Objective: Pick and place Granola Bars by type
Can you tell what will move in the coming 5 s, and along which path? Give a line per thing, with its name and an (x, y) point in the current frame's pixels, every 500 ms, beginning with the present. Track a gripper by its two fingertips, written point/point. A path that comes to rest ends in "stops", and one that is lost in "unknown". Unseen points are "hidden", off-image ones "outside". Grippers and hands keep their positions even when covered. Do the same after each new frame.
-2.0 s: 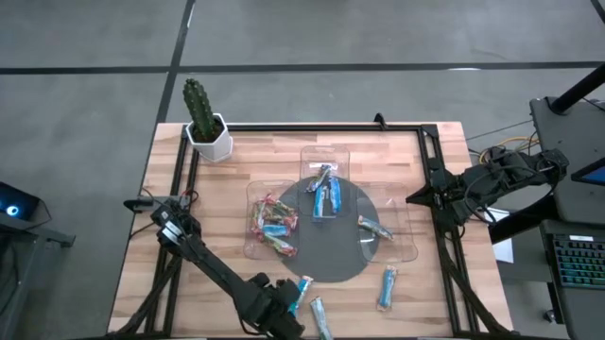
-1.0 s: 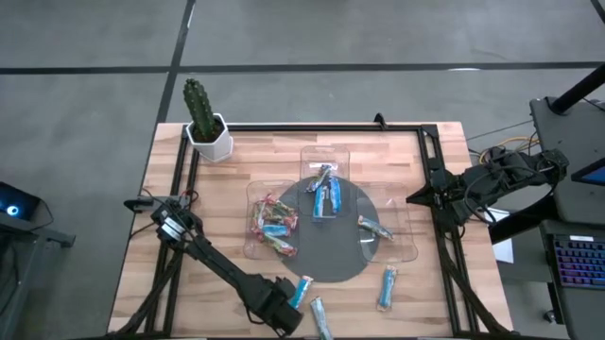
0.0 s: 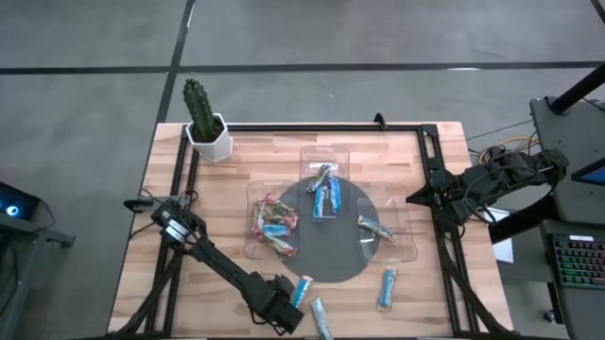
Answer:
gold and blue granola bar: hidden hidden (279, 225) (322, 182) (344, 182) (361, 190) (378, 198) (382, 197) (383, 194) (384, 192) (381, 203)
robot's left gripper: (267, 308)/(269, 311) (270, 300)/(272, 303) (272, 236)/(274, 238) (317, 194)/(319, 197) (337, 189)/(338, 191) (365, 197)/(366, 199) (377, 202)/(378, 204) (385, 189)/(386, 191) (384, 189)/(386, 197) (380, 199)/(382, 207) (377, 203)/(379, 211)
robot's right gripper: (406, 201)/(406, 201) (406, 201)/(406, 201) (406, 201)/(406, 201) (406, 201)/(406, 201) (422, 189)/(422, 189) (451, 173)/(451, 173) stops

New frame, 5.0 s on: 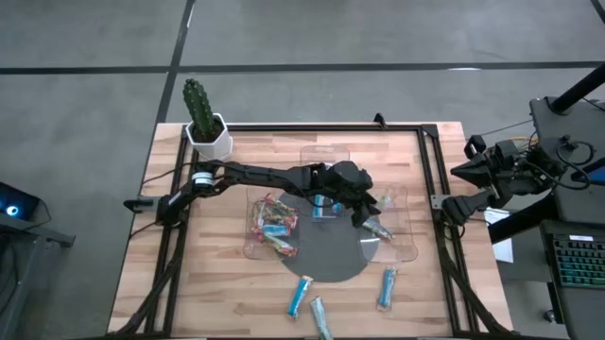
gold and blue granola bar: (381, 203) (375, 214) stops
robot's left gripper: (377, 203)/(379, 211) (377, 202)/(380, 211) (370, 208)/(371, 216) (333, 234)/(333, 242) (321, 244)/(321, 246) (299, 224)/(299, 224) (233, 178)/(233, 178) (215, 169)/(215, 169) stops
robot's right gripper: (450, 172)/(450, 172) (450, 172)/(450, 172) (450, 172)/(450, 172) (448, 172)/(448, 172) (439, 177)/(439, 177) (417, 188)/(417, 188) (402, 191)/(402, 191) (392, 184)/(392, 184) (382, 187)/(382, 186) (363, 210)/(363, 210) (347, 227)/(347, 227)

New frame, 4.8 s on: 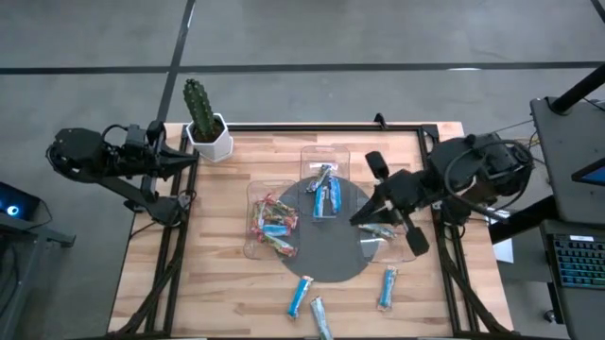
robot's right gripper: (352, 221)/(352, 221) (341, 238)/(341, 238) (327, 251)/(327, 251) (315, 264)/(315, 264) (314, 276)/(308, 266) (312, 283)/(301, 270) (312, 284)/(299, 274) (308, 289)/(295, 279) (313, 297)/(300, 288) (315, 298)/(302, 288) (308, 301)/(295, 291)

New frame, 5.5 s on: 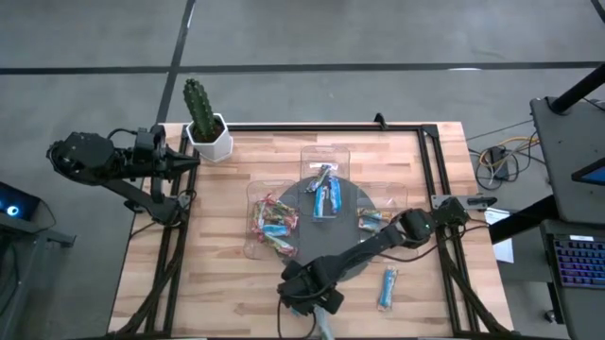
blue granola bar: (300, 296) hidden hidden (309, 273) (326, 238) (346, 220) (367, 208) (388, 196) (390, 210) (385, 230) (380, 239)
robot's right gripper: (314, 297)/(303, 288) (307, 292)/(300, 287) (304, 284)/(303, 283) (313, 267)/(312, 266) (340, 231)/(339, 230) (356, 220)/(356, 218) (372, 211)/(372, 210) (400, 196)/(399, 194) (405, 215)/(405, 213) (399, 226)/(399, 224) (393, 239)/(393, 237)

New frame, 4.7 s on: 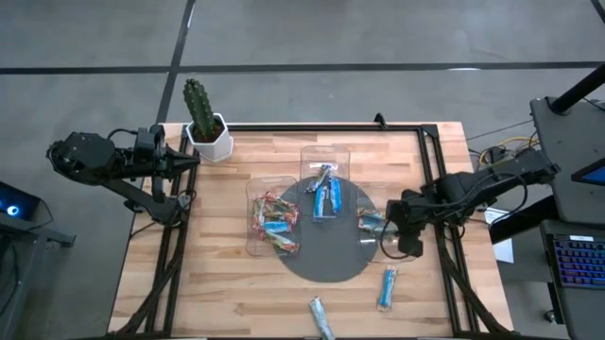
blue granola bar: (382, 238) (379, 239) (381, 248) (383, 253) stops
robot's left gripper: (213, 168)/(213, 168) (213, 168)/(213, 168) (213, 168)/(213, 168) (216, 169)/(216, 169) (243, 190)/(243, 190) (256, 213)/(256, 213) (269, 233)/(269, 233) (296, 269)/(296, 269) (308, 281)/(308, 281) (309, 287)/(309, 287) (320, 286)/(320, 286)
robot's right gripper: (396, 234)/(396, 232) (392, 240)/(392, 237) (388, 243)/(388, 235) (369, 231)/(369, 230) (392, 211)/(392, 211) (418, 193)/(418, 193) stops

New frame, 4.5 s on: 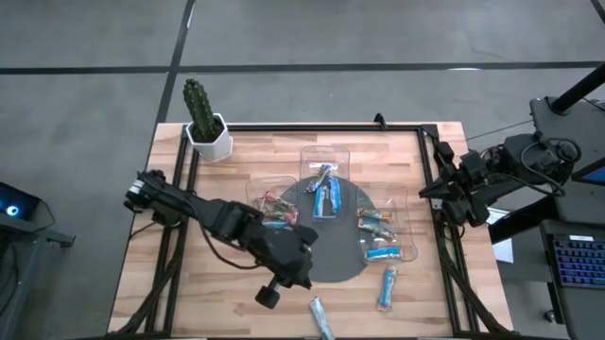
robot's left gripper: (309, 287)/(309, 287) (320, 286)/(320, 286) (326, 282)/(324, 290) (328, 278)/(322, 295) (323, 281)/(314, 297) (323, 284)/(313, 298) (323, 294)/(312, 307) (319, 294)/(311, 308) (322, 299)/(314, 312) (318, 290)/(313, 304) (315, 295)/(310, 308)

